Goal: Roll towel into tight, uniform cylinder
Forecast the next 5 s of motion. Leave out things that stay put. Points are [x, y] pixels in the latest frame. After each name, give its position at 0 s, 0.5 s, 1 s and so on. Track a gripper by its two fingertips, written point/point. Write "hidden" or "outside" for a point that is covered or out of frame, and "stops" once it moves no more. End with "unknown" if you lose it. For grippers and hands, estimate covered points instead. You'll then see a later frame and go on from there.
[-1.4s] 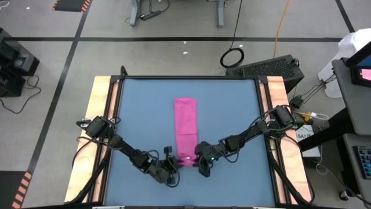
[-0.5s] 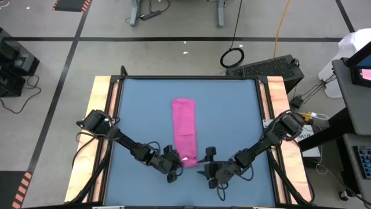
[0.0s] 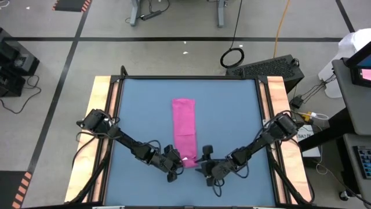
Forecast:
robot's left gripper: [181, 165]/[181, 166] [181, 165]/[181, 166] [180, 161]/[181, 165] [180, 164]/[180, 174] [183, 160]/[183, 166] [182, 163]/[182, 164] [182, 164]/[183, 165] [182, 164]/[183, 165] [182, 164]/[183, 165] [182, 160]/[183, 164] [181, 163]/[181, 173]

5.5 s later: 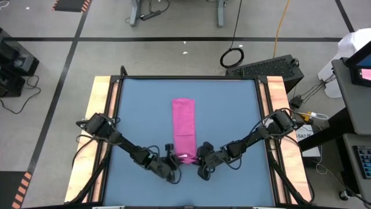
robot's left gripper: [184, 160]/[184, 162] [184, 162]/[184, 163] [184, 161]/[184, 162] [184, 161]/[184, 162] [184, 160]/[184, 161] [183, 158]/[183, 165] [179, 162]/[178, 171] [181, 159]/[180, 168] [178, 165]/[177, 173] [180, 161]/[179, 169] [180, 158]/[179, 165]
robot's right gripper: [194, 164]/[194, 163] [198, 168]/[198, 162] [194, 173]/[193, 165] [191, 168]/[191, 160] [192, 164]/[193, 157] [193, 161]/[193, 161] [194, 164]/[194, 163] stops

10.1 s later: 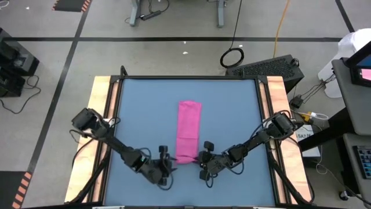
robot's left gripper: [178, 160]/[178, 168] [179, 158]/[179, 166] [180, 157]/[180, 163] [178, 159]/[179, 165] [177, 160]/[178, 170] [179, 158]/[180, 168] [180, 157]/[180, 161] stops
robot's right gripper: [194, 162]/[194, 161] [194, 162]/[195, 161] [194, 163]/[195, 162] [194, 163]/[195, 162] [194, 163]/[195, 162] [194, 163]/[195, 162] [194, 163]/[195, 162] [197, 170]/[197, 163] [195, 168]/[195, 161] [193, 162]/[194, 155] [194, 162]/[194, 157]

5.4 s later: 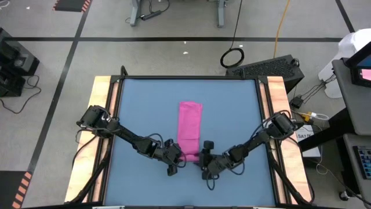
robot's left gripper: [179, 160]/[179, 161] [178, 159]/[179, 164] [177, 161]/[177, 170] [179, 158]/[178, 166] [180, 161]/[178, 169] [181, 158]/[179, 166] [180, 159]/[179, 162] [180, 158]/[179, 160] [179, 162]/[179, 164] stops
robot's right gripper: [193, 162]/[194, 155] [193, 162]/[194, 160] [193, 165]/[194, 164] [193, 165]/[193, 164] [193, 166]/[193, 164] [193, 166]/[193, 164] [193, 166]/[193, 165] [196, 170]/[195, 161] [196, 172]/[196, 164] [194, 168]/[194, 160] [193, 167]/[194, 159]

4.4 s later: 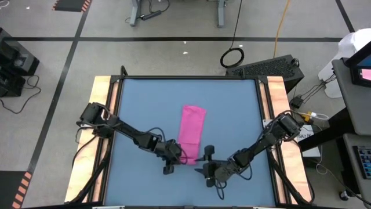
robot's left gripper: [180, 161]/[180, 164] [180, 161]/[180, 163] [180, 161]/[180, 163] [180, 161]/[180, 163] [180, 161]/[180, 163] [180, 161]/[180, 163] [181, 159]/[181, 162] [180, 156]/[179, 163] [178, 159]/[177, 165] [180, 155]/[179, 162] [179, 153]/[178, 160]

